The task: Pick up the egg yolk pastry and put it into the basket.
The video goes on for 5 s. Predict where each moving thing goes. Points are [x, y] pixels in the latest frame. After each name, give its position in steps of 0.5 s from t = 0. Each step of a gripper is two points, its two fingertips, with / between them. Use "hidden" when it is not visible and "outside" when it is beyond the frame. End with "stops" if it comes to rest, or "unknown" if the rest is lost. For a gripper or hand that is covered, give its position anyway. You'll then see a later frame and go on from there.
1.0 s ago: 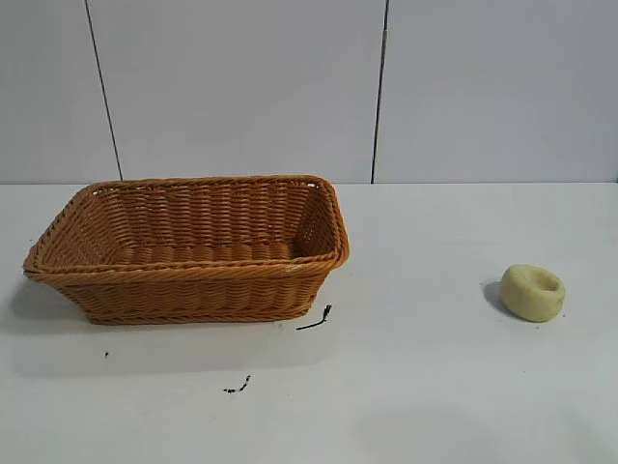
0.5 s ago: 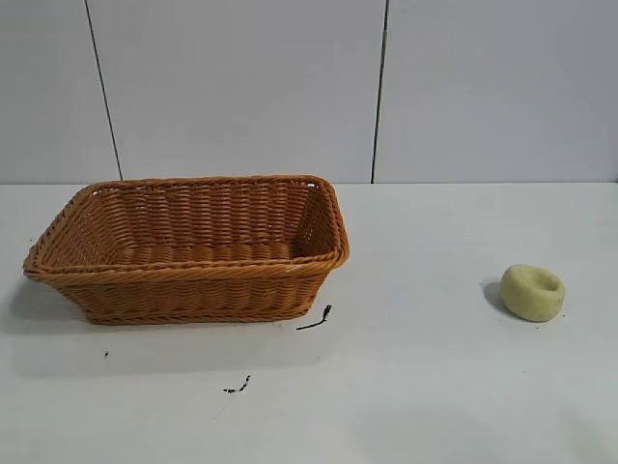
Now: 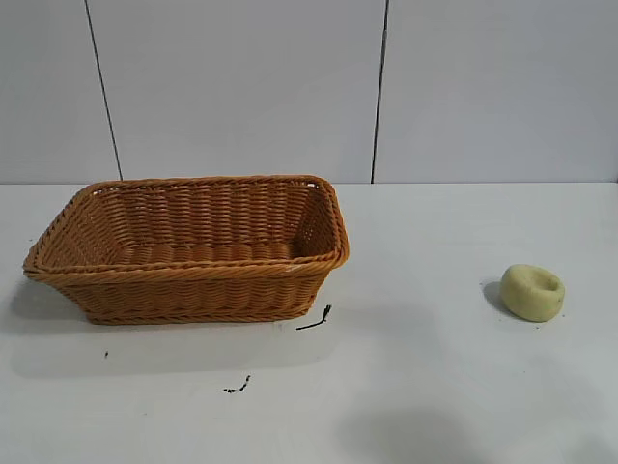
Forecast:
pale yellow egg yolk pastry: [532, 292] [532, 292] [532, 292] [532, 292] [532, 292] [531, 293] [529, 291] [529, 283] [476, 181] [343, 132] [225, 147]
robot's right gripper: outside [615, 212]/outside [503, 243]/[562, 240] [509, 262]/[568, 258] [509, 286]/[567, 283] [510, 291]/[550, 291] [525, 292]/[536, 292] [530, 287]/[534, 287] [537, 118]/[541, 118] [391, 53]/[394, 53] [224, 149]/[227, 148]

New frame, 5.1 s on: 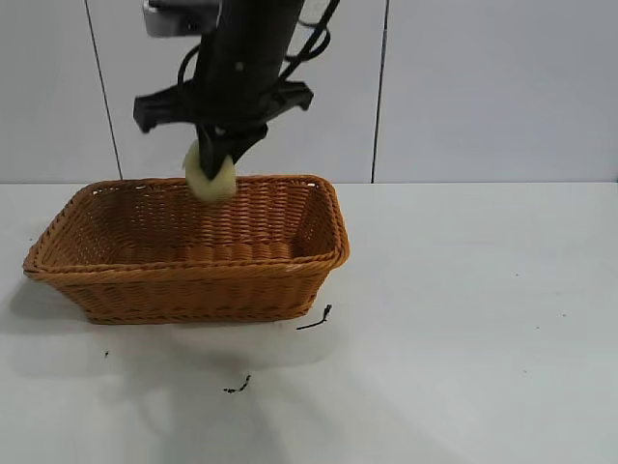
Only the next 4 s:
pale yellow egg yolk pastry: [210, 171] [214, 248] stops
robot's right gripper: [219, 168]/[222, 168] [208, 228]/[230, 222] [188, 125]/[242, 119] [356, 112]/[402, 105] [484, 101]/[533, 101] [530, 81]/[587, 83] outside outside outside

